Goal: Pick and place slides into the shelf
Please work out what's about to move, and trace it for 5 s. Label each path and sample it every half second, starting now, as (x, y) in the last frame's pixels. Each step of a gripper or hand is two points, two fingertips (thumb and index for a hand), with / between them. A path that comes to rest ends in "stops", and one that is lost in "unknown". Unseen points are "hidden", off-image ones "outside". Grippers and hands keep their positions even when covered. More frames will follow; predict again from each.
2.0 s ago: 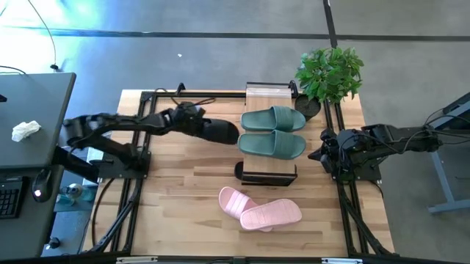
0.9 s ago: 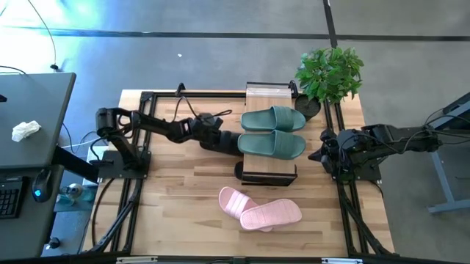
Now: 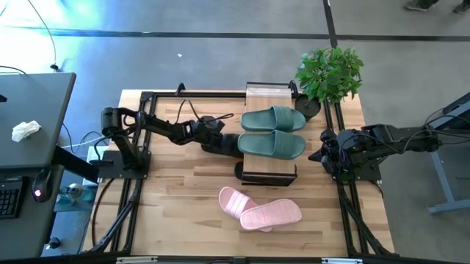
black slide: (231, 144) (233, 144) (232, 147) (232, 147) (232, 147) (232, 147) (232, 147) (232, 147) (238, 148) (245, 149) (249, 148)
passerby's hand: outside outside outside outside outside outside outside (366, 30)/(355, 40) (372, 35)/(360, 42) (377, 40)/(365, 45) (374, 38)/(363, 42)
robot's left gripper: (235, 146)/(237, 146) (237, 144)/(241, 145) (235, 147)/(237, 148) (233, 149)/(237, 150) (228, 145)/(231, 147) (214, 134)/(219, 137) (189, 138)/(193, 145) (196, 134)/(196, 137) (202, 142)/(202, 142) (215, 146)/(215, 146) (223, 141)/(223, 141)

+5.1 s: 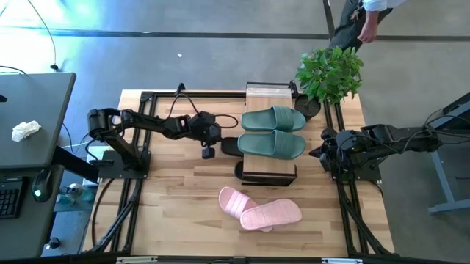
black slide: (250, 147) (250, 147) (250, 147) (250, 147) (256, 148) (262, 148) stops
passerby's hand: (374, 37)/(363, 42) (380, 31)/(367, 43) (382, 30)/(369, 43) (386, 29)/(371, 42) (391, 27)/(375, 41) (403, 22)/(387, 37) (430, 28)/(414, 43) (452, 44)/(435, 57) outside outside outside
robot's left gripper: (223, 141)/(223, 141) (224, 145)/(224, 145) (215, 142)/(215, 142) (217, 143)/(217, 143) (229, 148)/(229, 148) (231, 150)/(231, 150) (236, 149)/(236, 149) (236, 149)/(236, 149) (236, 150)/(236, 150) (233, 151)/(233, 151) (217, 161)/(217, 161)
robot's right gripper: (309, 154)/(309, 154) (309, 152)/(309, 152) (309, 153)/(309, 153) (309, 152)/(309, 152) (309, 151)/(309, 151) (320, 149)/(320, 149) (307, 153)/(307, 153) (304, 155)/(304, 155) (305, 157)/(305, 157) (302, 157)/(302, 157) (302, 159)/(302, 159)

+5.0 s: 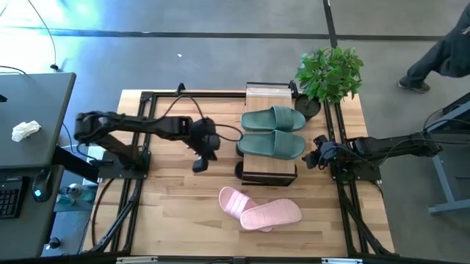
passerby's hand: outside outside outside outside outside outside outside outside (465, 113)/(447, 123) (466, 182)/(450, 189) (461, 248)/(441, 254)
robot's left gripper: (217, 161)/(217, 161) (215, 194)/(215, 194) (228, 208)/(229, 211) (231, 205)/(234, 212) (228, 205)/(230, 213) (234, 231)/(231, 237) (240, 211)/(237, 215) (245, 216)/(234, 220) (252, 223)/(240, 229) (254, 222)/(243, 228) (260, 221)/(250, 227)
robot's right gripper: (302, 159)/(302, 159) (302, 165)/(302, 165) (303, 170)/(303, 170) (303, 170)/(303, 170) (303, 170)/(303, 170) (304, 172)/(304, 172) (304, 172)/(304, 172) (302, 171)/(302, 171) stops

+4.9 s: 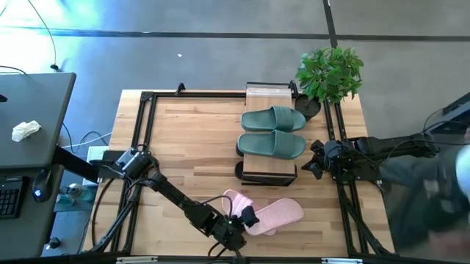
pink slide: (273, 216) (274, 216) (275, 216) (283, 220) (297, 216) (293, 160) (263, 94) (238, 98) (212, 101) (209, 111) (223, 116)
robot's left gripper: (259, 221)/(249, 228) (258, 222)/(253, 226) (261, 221)/(260, 223) (275, 214)/(274, 215) (288, 227)/(287, 228) (275, 172)/(276, 175) (199, 62)/(202, 65) (175, 74)/(177, 76) (187, 91)/(188, 91) (192, 108)/(193, 108) (205, 115)/(205, 115)

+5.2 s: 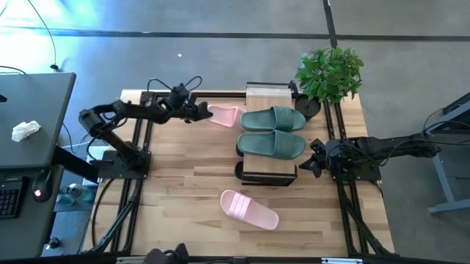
pink slide: (229, 116) (245, 121) (255, 125) (257, 128) stops
robot's left gripper: (212, 116)/(213, 115) (226, 123)/(227, 123) (235, 126)/(236, 126) (236, 131)/(237, 131) stops
robot's right gripper: (300, 168)/(300, 168) (300, 168)/(300, 168) (300, 169)/(300, 169) (300, 168)/(300, 168) (305, 149)/(305, 149) (307, 154)/(307, 154) (312, 168)/(312, 168) (310, 178)/(310, 178) (303, 184)/(303, 184) (299, 182)/(299, 182) (296, 180)/(296, 180)

